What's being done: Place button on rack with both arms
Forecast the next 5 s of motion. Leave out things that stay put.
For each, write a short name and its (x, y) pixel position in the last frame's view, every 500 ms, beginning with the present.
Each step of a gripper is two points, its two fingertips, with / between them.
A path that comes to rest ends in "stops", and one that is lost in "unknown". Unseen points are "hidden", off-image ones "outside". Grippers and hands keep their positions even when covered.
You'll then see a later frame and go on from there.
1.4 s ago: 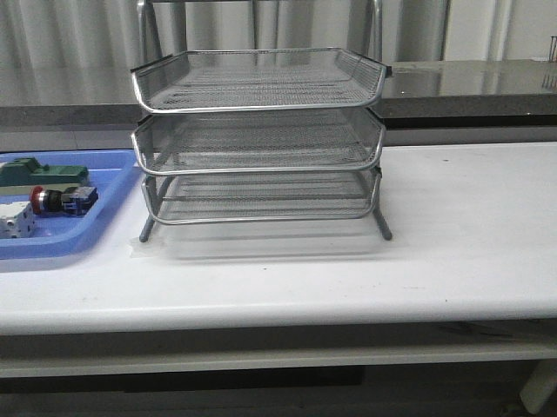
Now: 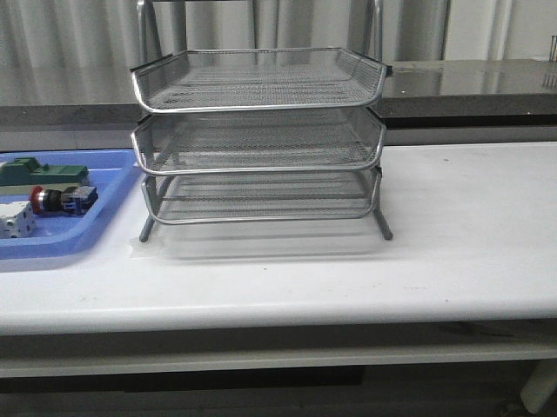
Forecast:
silver mesh rack tray: (259, 142) (259, 142) (259, 142) (259, 142) (259, 142) (259, 142) (259, 142) (259, 142) (258, 144) (256, 148) (252, 164)
robot's right gripper: outside outside outside (543, 94)/outside (460, 105)/(481, 131) (399, 156)/(415, 183) (356, 149)/(371, 174) (352, 148)/(365, 170) (357, 155)/(364, 165) (356, 176)/(362, 187) (365, 219)/(372, 231)

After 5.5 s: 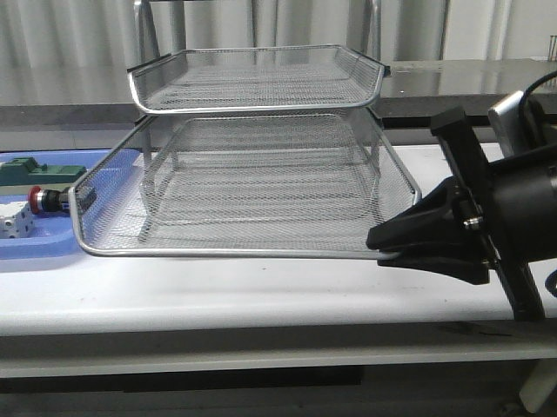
robot's right gripper: (382, 261)/(390, 275) (385, 249)/(414, 290) (395, 238)/(427, 277) (393, 225)/(424, 265) (414, 190)/(448, 232) (506, 180)/(555, 212) outside outside outside outside outside

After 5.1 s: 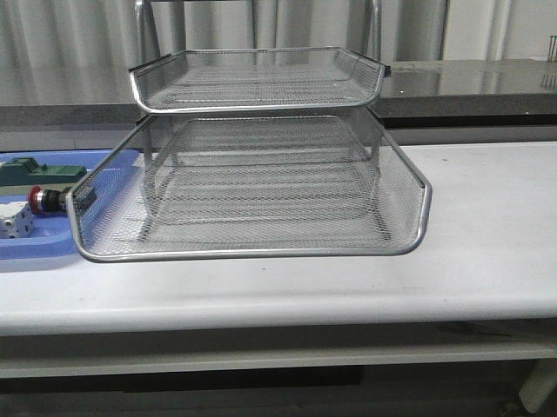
red push button switch: (64, 200) (64, 200) (64, 200) (64, 200) (64, 200) (64, 200) (64, 200) (64, 200) (64, 200) (64, 200) (57, 161)
robot's left gripper: outside outside outside outside outside outside/(14, 103) (35, 130)/(54, 148) (75, 164)/(91, 183) (76, 173)/(91, 192) (77, 190)/(91, 210) (78, 191)/(87, 203)

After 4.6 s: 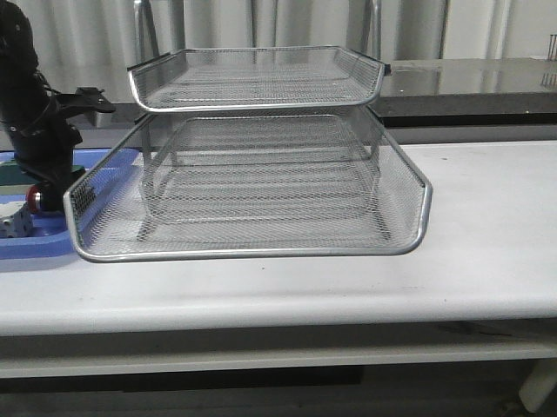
red push button switch: (64, 200) (55, 151) (46, 102) (48, 56) (91, 21) (168, 22) (245, 126) (248, 157) (253, 182) stops
robot's left gripper: (77, 190)/(91, 210) (78, 186)/(86, 198) (68, 114)/(78, 124) (38, 34)/(51, 44) outside outside (271, 105)/(281, 115) (274, 137)/(284, 150) (272, 135)/(287, 153) (215, 6)/(240, 14) outside

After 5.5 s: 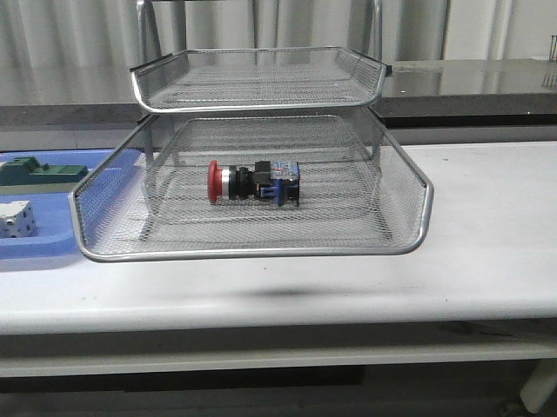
red push button switch: (253, 182) (253, 182) (253, 182) (253, 182) (253, 182) (253, 182) (253, 182) (253, 182) (254, 182) (256, 167) (258, 145)
silver mesh rack tray: (252, 183) (252, 183) (252, 183) (252, 183) (252, 183) (252, 183) (252, 183) (252, 183) (253, 183) (257, 171) (258, 151)
robot's right gripper: outside outside outside outside outside outside (525, 142)/(525, 142) (355, 267)/(355, 267) (304, 306)/(304, 306) (257, 277)/(257, 277) (272, 216)/(272, 216)

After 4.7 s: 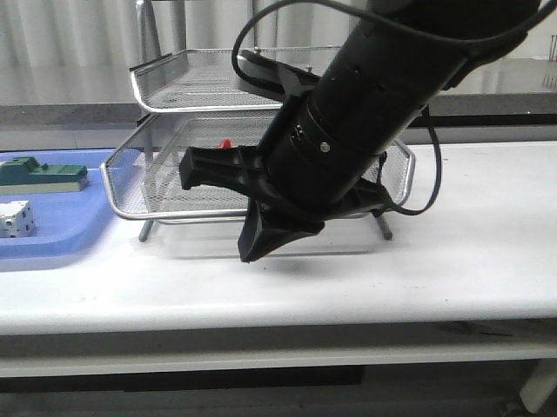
red push button switch: (258, 157) (259, 137) stops
silver mesh rack tray: (259, 164) (258, 142) stops
robot's right gripper: (247, 250)/(247, 250) (284, 195)/(284, 195) (286, 190)/(286, 190) (312, 140)/(312, 140) (498, 60)/(498, 60) outside outside outside outside outside outside

